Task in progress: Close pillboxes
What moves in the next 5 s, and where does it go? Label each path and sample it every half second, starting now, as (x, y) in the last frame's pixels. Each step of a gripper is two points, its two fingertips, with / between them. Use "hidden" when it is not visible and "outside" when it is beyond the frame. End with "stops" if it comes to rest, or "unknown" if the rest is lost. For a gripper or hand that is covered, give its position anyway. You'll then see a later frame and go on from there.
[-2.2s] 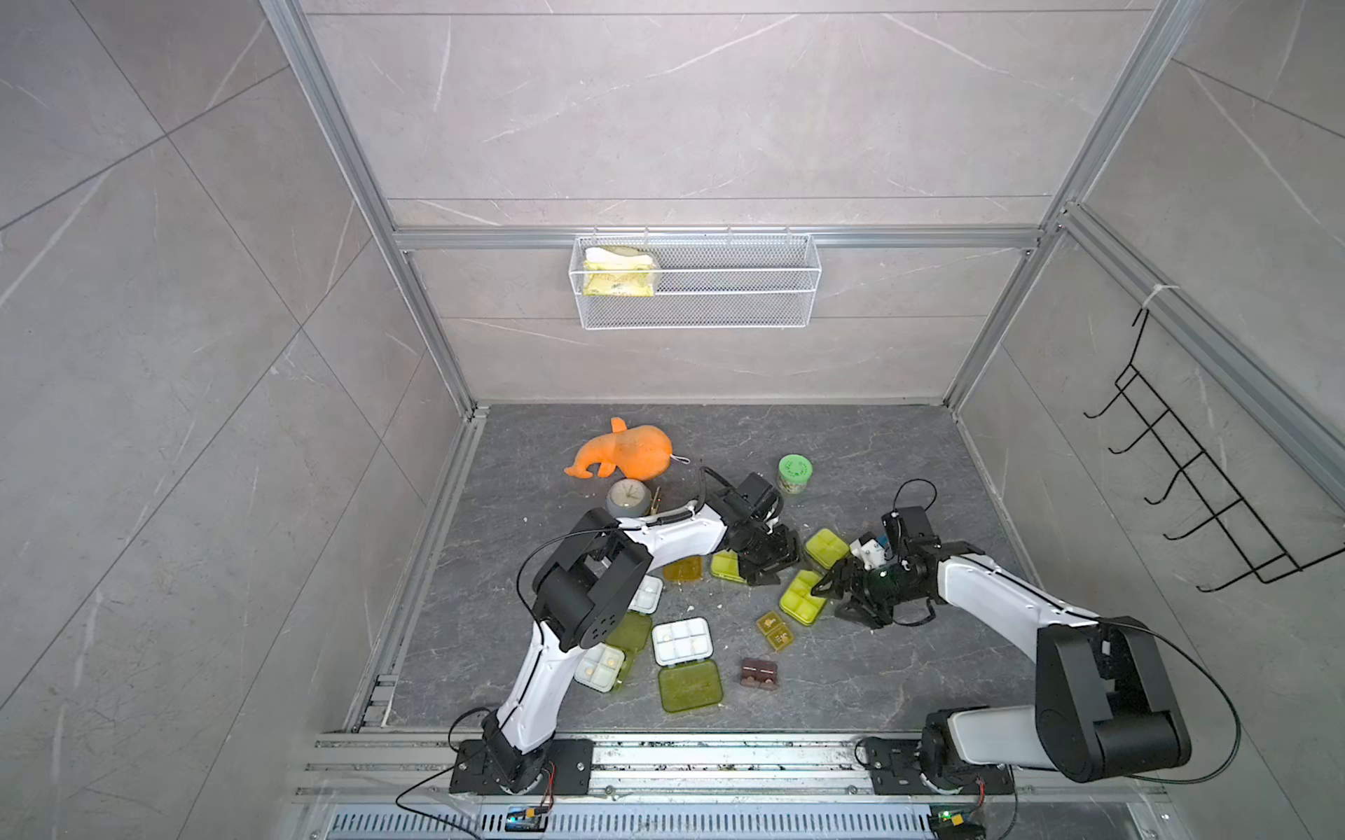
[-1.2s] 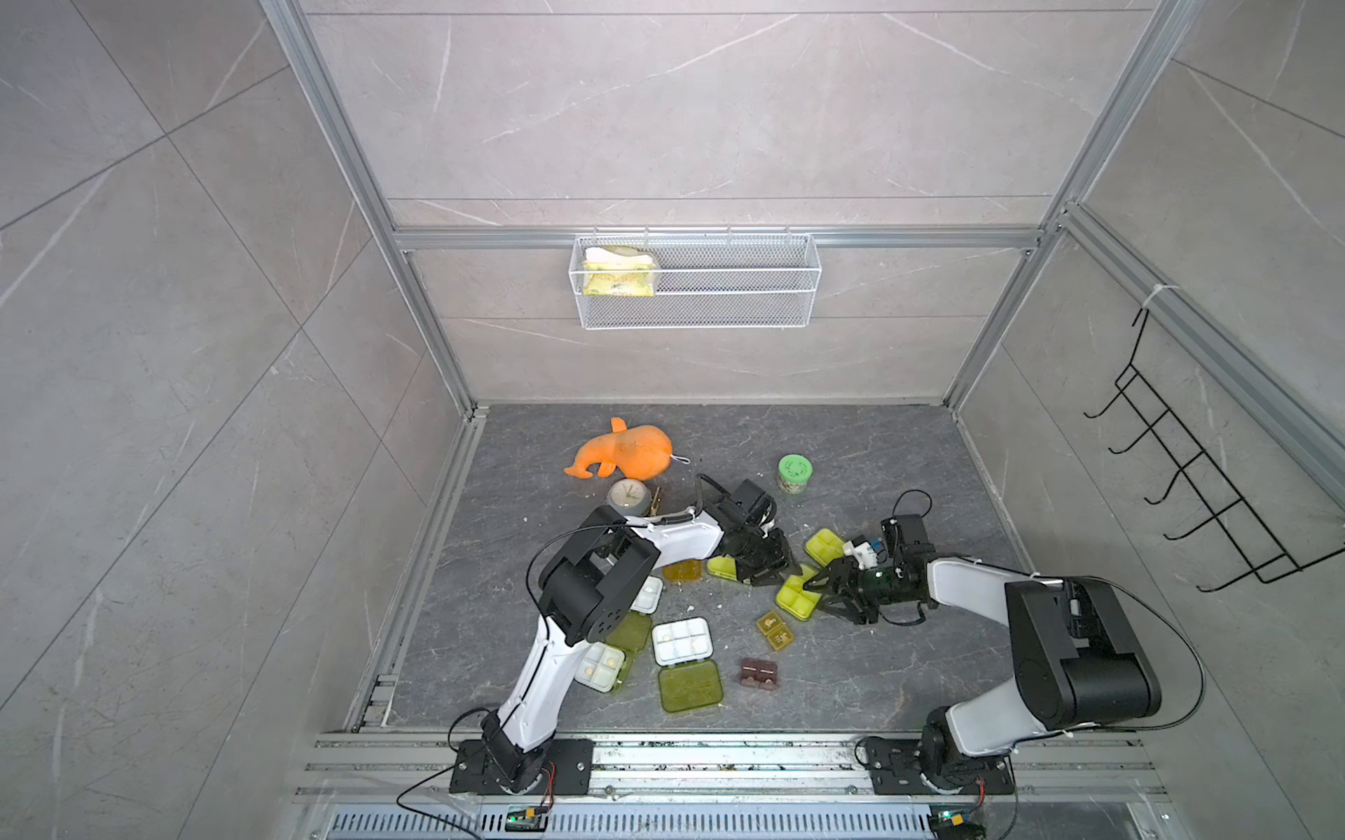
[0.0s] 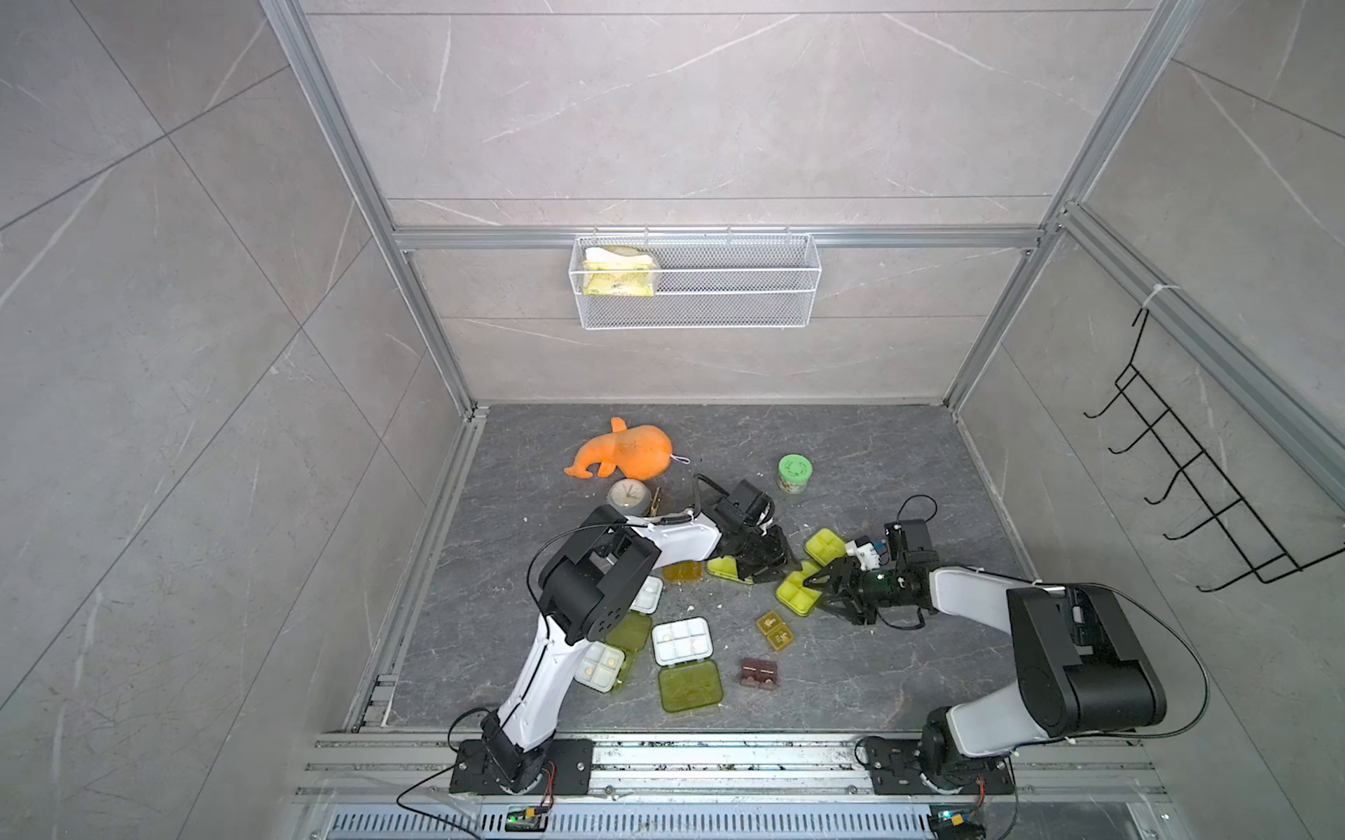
large yellow-green six-compartment pillbox: (799, 590) (805, 594) (810, 596) (810, 596) (811, 596) (815, 595) (828, 598) stops
robot's left gripper: (789, 578)/(804, 570) (789, 590)/(816, 576) (784, 597)/(804, 589) (788, 597)/(803, 592) (790, 599)/(803, 594) (798, 596)/(809, 592) (816, 588)/(827, 584) (796, 586)/(813, 580) (783, 566)/(804, 559) (746, 549)/(770, 541) (655, 594)/(680, 583)
robot's right gripper: (804, 584)/(818, 604) (815, 592)/(835, 613) (818, 598)/(839, 618) (818, 601)/(835, 617) (817, 600)/(833, 615) (820, 601)/(833, 613) (831, 608)/(845, 621) (842, 598)/(862, 614) (830, 581)/(851, 598) (774, 599)/(796, 612) (696, 636)/(725, 641)

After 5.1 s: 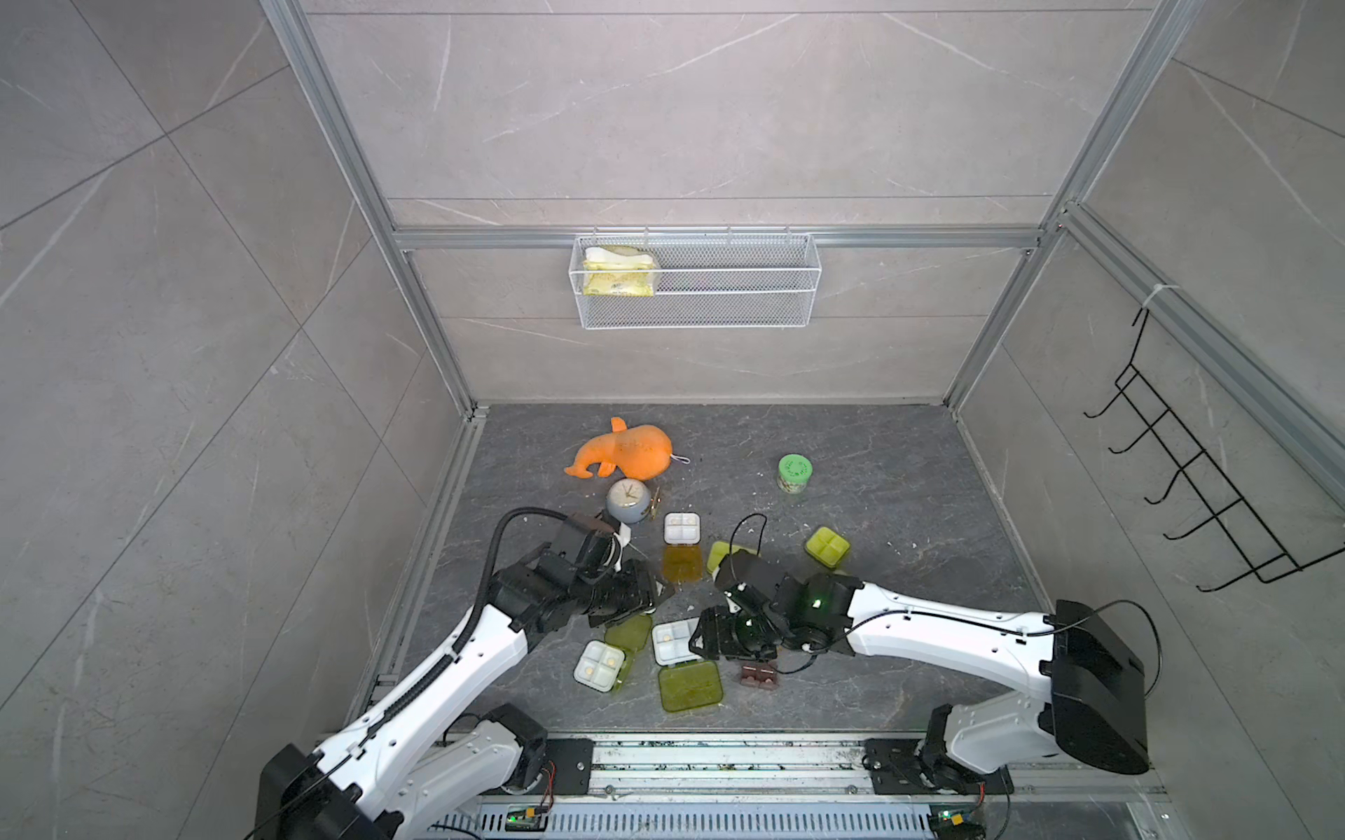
robot's left gripper: (648, 603)/(673, 591) (627, 626)/(655, 611) (588, 650)/(618, 623) (574, 658)/(604, 619) (575, 673)/(602, 630) (573, 659)/(598, 617) (578, 652)/(602, 611) (586, 653)/(609, 612) (589, 657)/(611, 615) (599, 661)/(618, 619) (604, 665)/(623, 623)
robot's right gripper: (690, 646)/(720, 649) (660, 671)/(692, 671) (640, 674)/(671, 672) (641, 691)/(673, 688) (636, 686)/(668, 683) (634, 688)/(666, 684) (623, 684)/(655, 680) (607, 682)/(639, 677) stops

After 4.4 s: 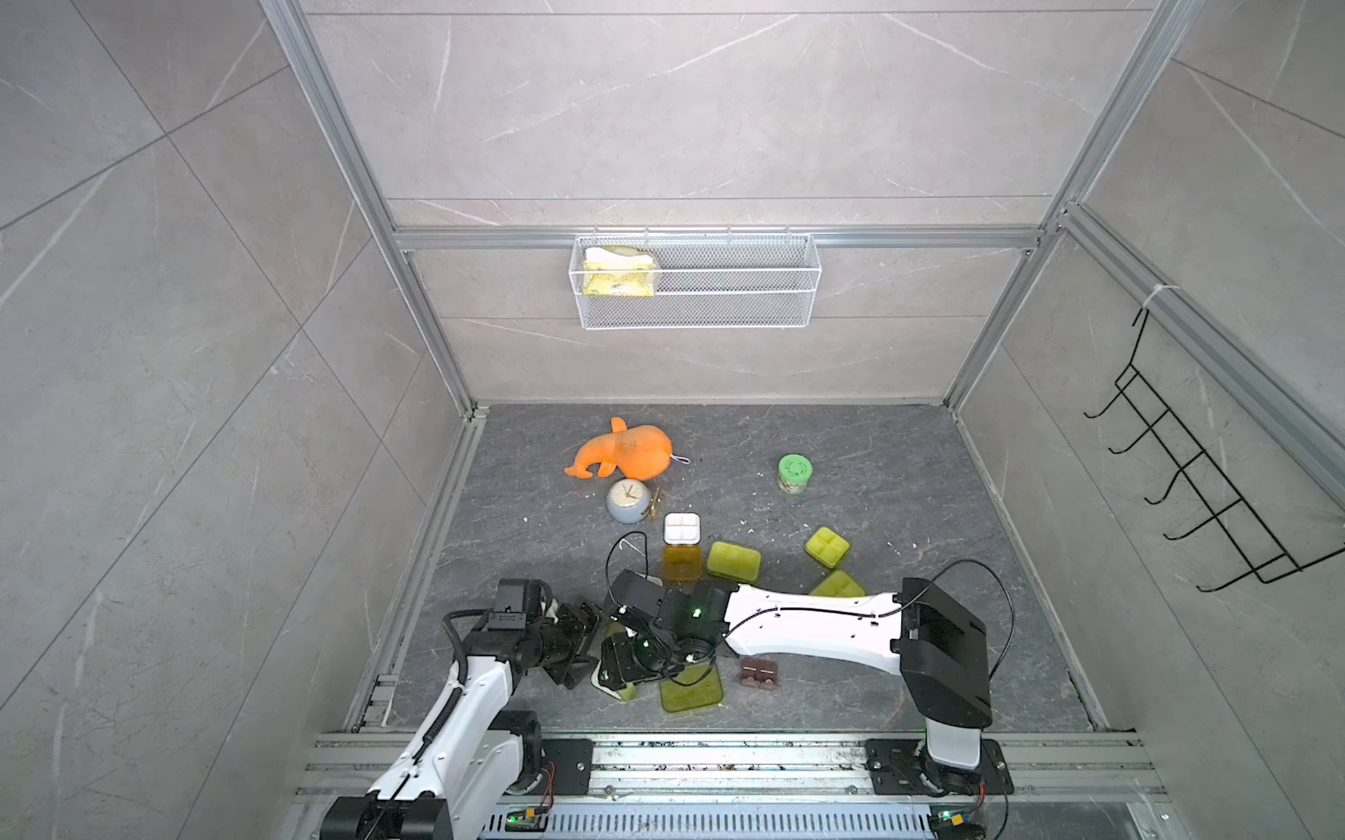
square white pillbox with yellow-green lid: (618, 676) (622, 678) (631, 680) (639, 685) (641, 685) (641, 685) (641, 685) (642, 686) (648, 691) stops
robot's left gripper: (597, 660)/(617, 618) (603, 665)/(623, 623) (612, 668)/(633, 627) (622, 670)/(645, 629) (608, 671)/(636, 632) (621, 651)/(655, 624) (622, 660)/(658, 638) (617, 676)/(653, 654) (633, 679)/(666, 657) (628, 683)/(659, 661) (625, 686)/(652, 667)
robot's right gripper: (600, 681)/(632, 675) (599, 680)/(631, 674) (605, 686)/(637, 680) (620, 689)/(652, 683) (641, 690)/(673, 684) (657, 694)/(689, 690) (654, 696)/(685, 693) (651, 700)/(682, 697) (651, 699)/(682, 695) (658, 705)/(687, 703) (655, 716)/(683, 714)

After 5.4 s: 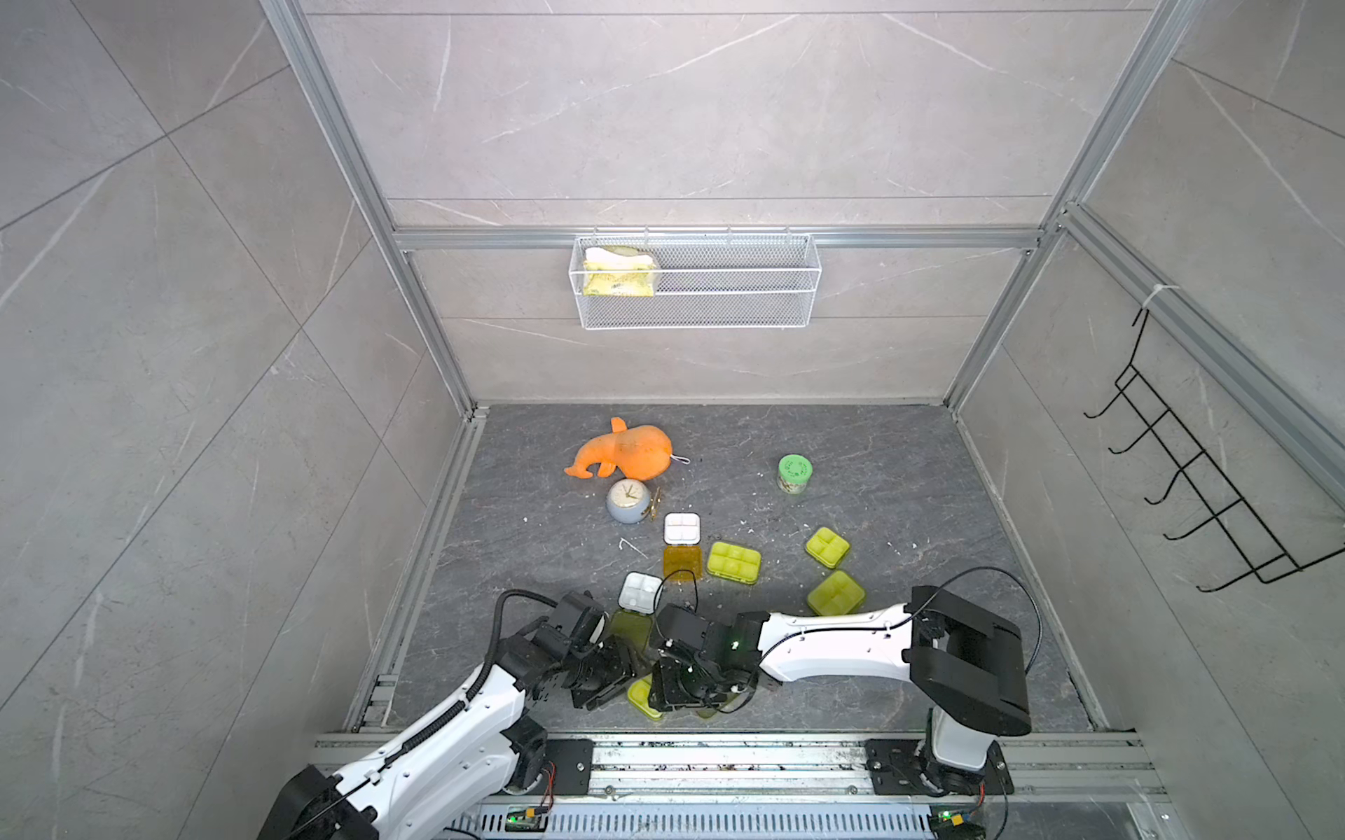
robot's left gripper: (624, 688)/(650, 670) (622, 691)/(642, 677) (626, 689)/(640, 678) (622, 692)/(640, 678) (612, 694)/(633, 678) (611, 677)/(633, 662) (625, 650)/(650, 636) (650, 633)/(675, 621) (662, 612)/(686, 601) (646, 563)/(667, 548) (654, 547)/(672, 532)
robot's right gripper: (649, 703)/(677, 702) (647, 682)/(674, 683) (648, 684)/(674, 684) (648, 684)/(674, 685) (646, 679)/(674, 679) (649, 671)/(677, 671) (669, 666)/(697, 669) (678, 705)/(708, 708) (692, 713)/(723, 718) (683, 621)/(713, 631) (687, 537)/(709, 547)

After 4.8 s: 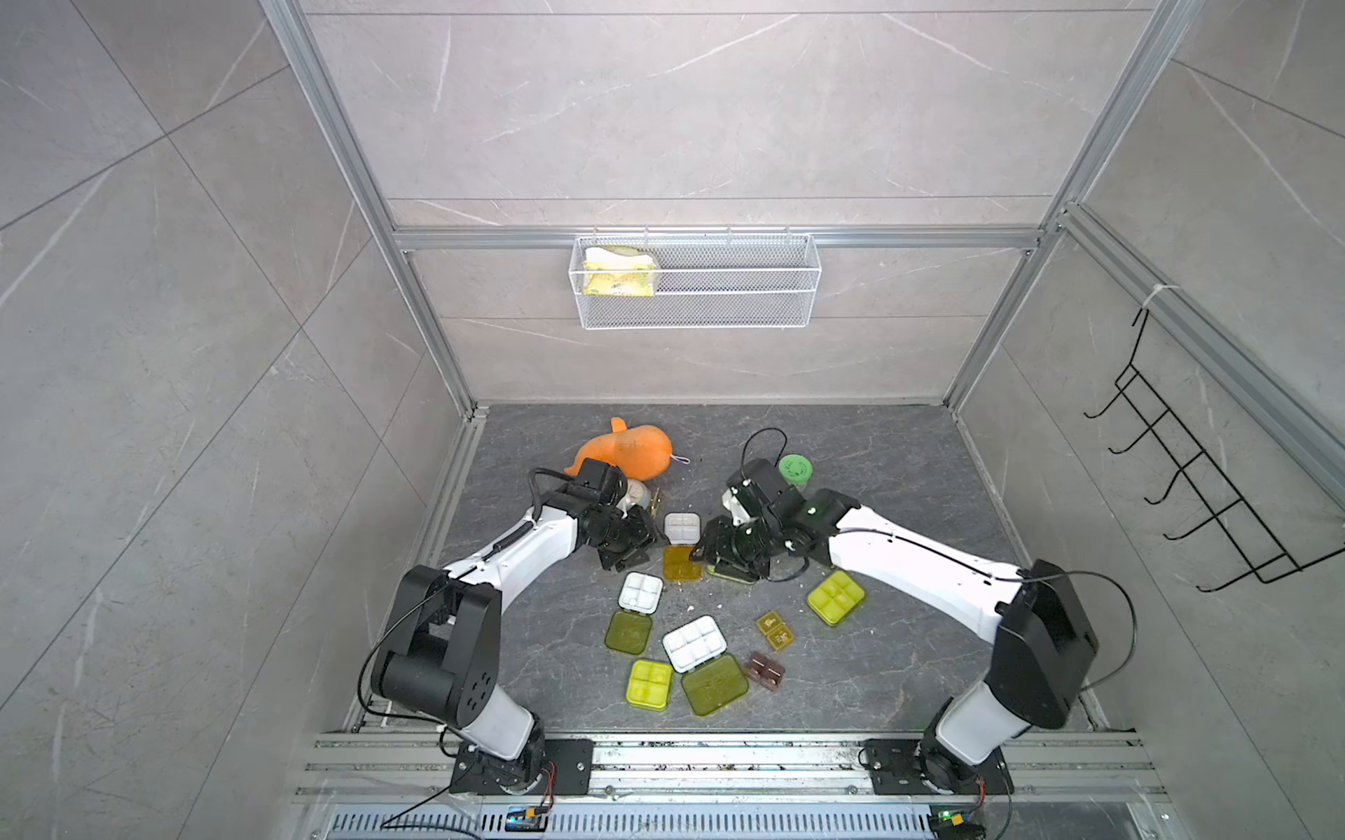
robot's left gripper: (651, 557)/(669, 542) (657, 548)/(674, 533) (662, 526)/(680, 513) (661, 526)/(680, 513) (662, 533)/(683, 524) (682, 515)/(704, 509) (691, 514)/(713, 508) (667, 529)/(695, 523) (674, 526)/(702, 520) (694, 515)/(722, 509) (658, 537)/(685, 523)
robot's right gripper: (690, 558)/(715, 569) (690, 529)/(709, 539) (705, 524)/(723, 535) (708, 517)/(727, 529) (712, 519)/(730, 531) (719, 525)/(738, 537) (723, 535)/(742, 548) (723, 534)/(743, 548) (724, 533)/(745, 547) (731, 531)/(751, 546) (726, 522)/(746, 535)

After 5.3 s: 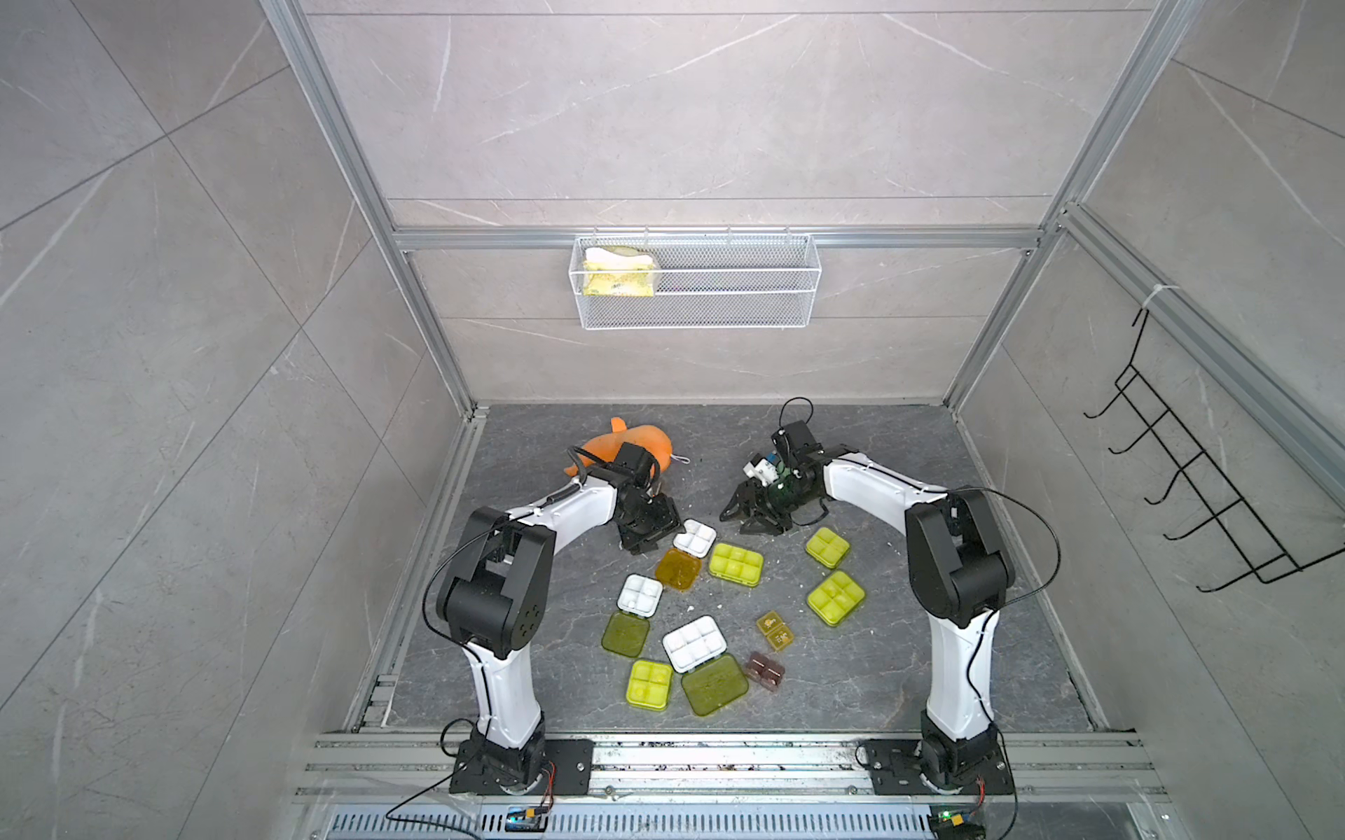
robot's left gripper: (658, 545)/(684, 530) (656, 563)/(682, 547) (667, 546)/(692, 530) (684, 524)/(708, 508) (701, 520)/(725, 505) (686, 513)/(712, 498) (661, 533)/(695, 511) (653, 551)/(687, 523) (653, 555)/(684, 528) (639, 558)/(670, 530) (640, 558)/(671, 531)

